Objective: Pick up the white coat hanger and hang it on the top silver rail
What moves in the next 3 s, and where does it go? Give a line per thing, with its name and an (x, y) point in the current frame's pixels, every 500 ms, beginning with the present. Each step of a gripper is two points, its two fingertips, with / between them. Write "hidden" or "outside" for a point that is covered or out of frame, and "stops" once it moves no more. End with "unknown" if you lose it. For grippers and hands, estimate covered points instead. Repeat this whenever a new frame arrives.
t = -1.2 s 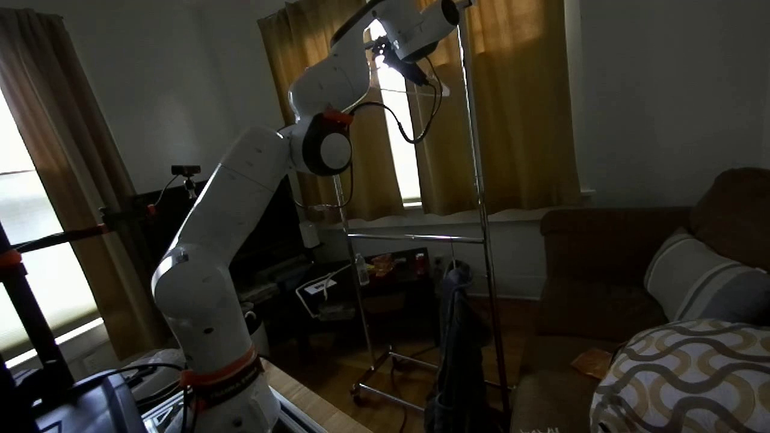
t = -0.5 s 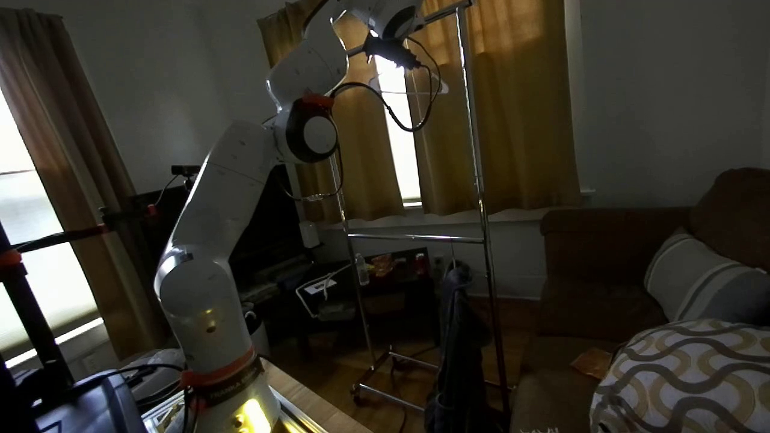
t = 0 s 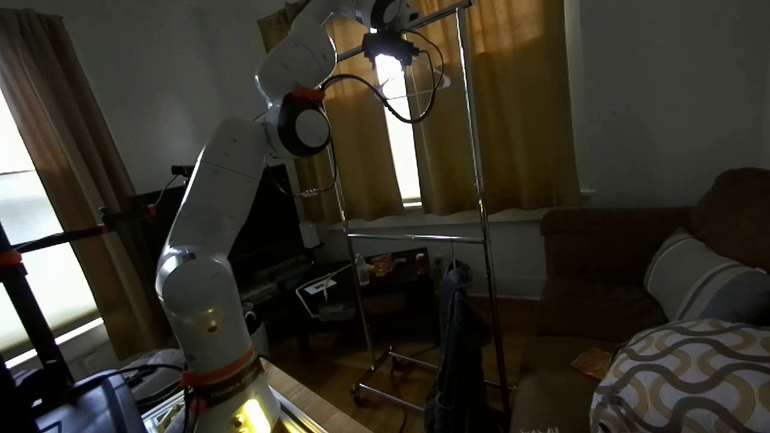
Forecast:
gripper: (400, 73)/(375, 69) (395, 64)/(369, 67) (394, 40)/(367, 50) (389, 17)/(363, 32) outside/(364, 17) outside/(367, 6) outside/(365, 2)

